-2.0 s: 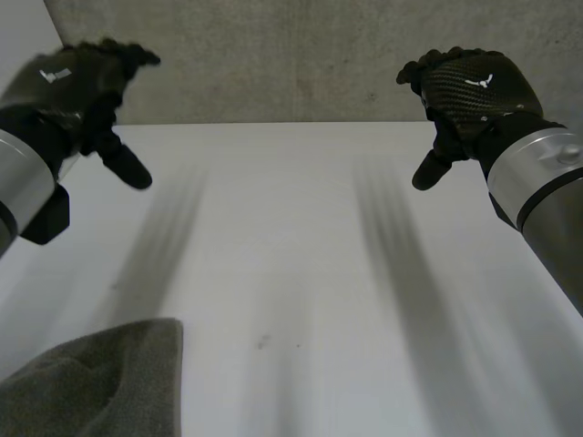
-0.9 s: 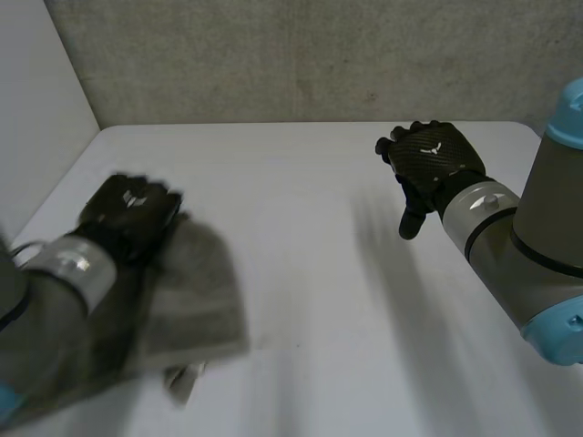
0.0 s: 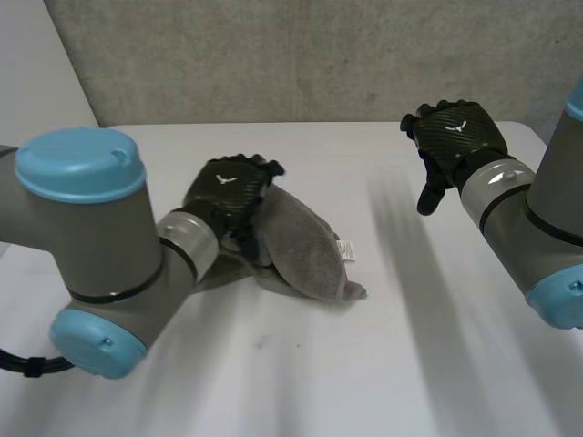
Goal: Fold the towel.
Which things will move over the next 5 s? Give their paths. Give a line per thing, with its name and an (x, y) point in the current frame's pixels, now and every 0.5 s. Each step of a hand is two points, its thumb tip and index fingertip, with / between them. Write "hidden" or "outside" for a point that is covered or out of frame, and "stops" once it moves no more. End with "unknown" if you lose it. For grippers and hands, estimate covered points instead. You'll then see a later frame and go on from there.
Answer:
grey towel: (264, 246) (260, 246) (255, 255) (250, 264) (254, 258) (270, 234) (277, 222) (276, 220) (276, 217) (271, 215) (270, 215)
left robot hand: (252, 256)/(281, 170) (330, 291)/(342, 237) (280, 263)/(292, 219) (231, 234)/(243, 200) (209, 224)/(220, 195) (207, 223)/(217, 197) (206, 234)/(219, 208) (207, 253)/(224, 224) (208, 272)/(229, 241) (186, 313)/(216, 242) (174, 309)/(185, 252)
right robot hand: (424, 210)/(404, 127) (433, 210)/(413, 127) (371, 252)/(355, 176) (309, 293)/(297, 224) (307, 287)/(298, 227) (374, 208)/(358, 166) (395, 197)/(375, 161) (385, 231)/(361, 195) (375, 265)/(348, 229) (386, 255)/(373, 228) (387, 251)/(375, 225)

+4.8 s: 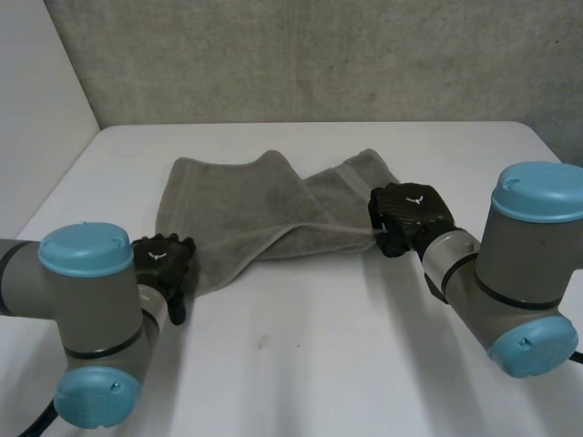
grey towel: (270, 215) (270, 215) (270, 215) (270, 214) (300, 234) (311, 240) (315, 242) (307, 239) (299, 236) (301, 188) (305, 130)
left robot hand: (178, 320)/(190, 248) (169, 291)/(177, 258) (172, 293)/(182, 267) (175, 287)/(185, 261) (139, 266)/(153, 243) (167, 292)/(182, 260) (215, 330)/(228, 287) (175, 293)/(187, 259) (135, 256)/(147, 231) (136, 206)/(145, 184) (147, 153)/(153, 133)
right robot hand: (387, 250)/(375, 225) (387, 253)/(375, 226) (387, 255)/(375, 228) (388, 249)/(376, 223) (436, 235)/(413, 201) (441, 240)/(417, 206) (433, 250)/(411, 218) (447, 247)/(420, 212) (462, 243)/(430, 205) (447, 213)/(416, 179) (424, 176)/(397, 147)

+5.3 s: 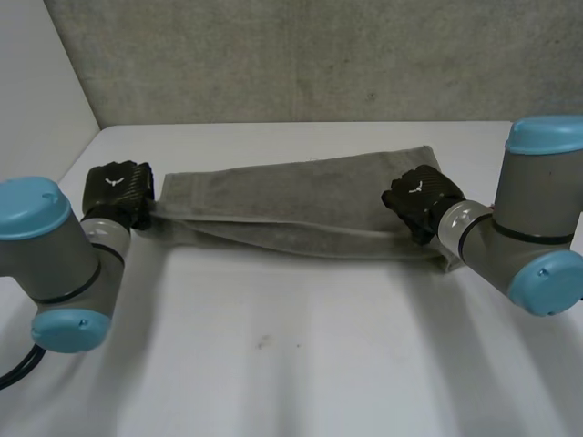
grey towel: (305, 206) (302, 215) (300, 217) (300, 217) (300, 217) (300, 216) (300, 216) (297, 214) (308, 248) (317, 255) (317, 228)
left robot hand: (143, 225)/(149, 202) (118, 218)/(124, 196) (109, 219)/(115, 196) (110, 222)/(117, 201) (112, 226)/(119, 205) (114, 229)/(120, 208) (115, 231)/(122, 210) (116, 232)/(123, 211) (108, 284)/(122, 259) (132, 265)/(144, 240) (158, 202)/(164, 182)
right robot hand: (420, 239)/(394, 208) (450, 271)/(425, 214) (460, 282)/(435, 233) (455, 274)/(432, 231) (450, 266)/(430, 228) (446, 263)/(428, 230) (442, 262)/(428, 235) (447, 254)/(430, 229) (522, 302)/(490, 270) (520, 267)/(492, 235) (468, 193)/(453, 164)

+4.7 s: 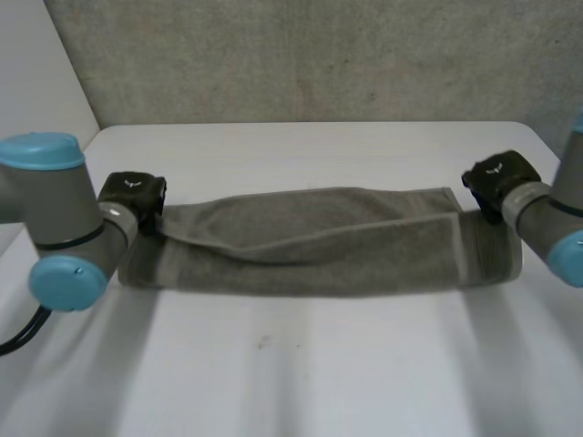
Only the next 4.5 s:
grey towel: (319, 244) (315, 217) (313, 223) (313, 223) (365, 230) (381, 235) (348, 237) (335, 239) (333, 237) (305, 237)
left robot hand: (151, 229)/(159, 208) (162, 184)/(167, 166) (170, 184)/(181, 111) (166, 251)/(176, 168) (166, 256)/(175, 173) (166, 261)/(173, 177) (169, 258)/(177, 175) (199, 244)/(211, 160) (220, 241)/(234, 155) (214, 240)/(228, 153)
right robot hand: (492, 219)/(472, 189) (452, 175)/(440, 147) (459, 171)/(445, 104) (484, 260)/(467, 220) (546, 244)/(537, 209) (497, 217)/(483, 184) (353, 206)/(320, 161) (383, 254)/(357, 200) (437, 249)/(422, 215) (349, 256)/(322, 205)

